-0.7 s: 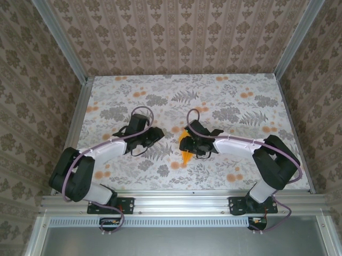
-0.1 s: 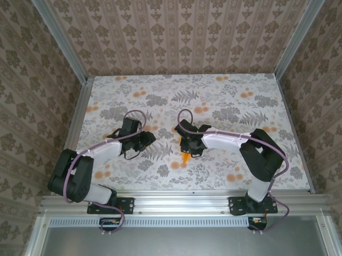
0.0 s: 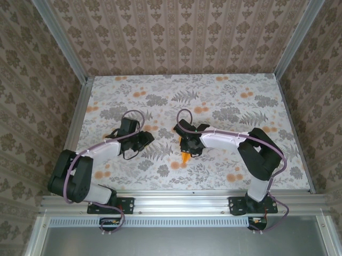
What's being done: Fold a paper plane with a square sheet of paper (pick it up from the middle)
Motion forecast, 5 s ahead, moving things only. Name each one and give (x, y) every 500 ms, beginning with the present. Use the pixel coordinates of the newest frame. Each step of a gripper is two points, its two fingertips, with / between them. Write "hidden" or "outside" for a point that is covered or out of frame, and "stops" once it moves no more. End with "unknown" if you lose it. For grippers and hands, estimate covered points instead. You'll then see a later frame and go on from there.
orange paper plane: (185, 146) (179, 139) (174, 132) (173, 129) stops
robot's left gripper: (148, 143)/(152, 140) (144, 143)/(148, 139) (135, 146)/(140, 140) (133, 149)/(139, 143) (132, 149)/(139, 143) (118, 139)/(130, 131) (97, 128)/(116, 121) (90, 133)/(109, 128) (100, 124)/(119, 123) (107, 122)/(125, 123) (104, 121)/(122, 121)
robot's right gripper: (186, 150)/(189, 150) (186, 147)/(188, 147) (177, 135)/(178, 134) (176, 135)/(179, 134) (175, 135)/(179, 133) (187, 108)/(207, 104) (235, 113)/(256, 117) (238, 121)/(258, 124) (231, 117)/(250, 118) stops

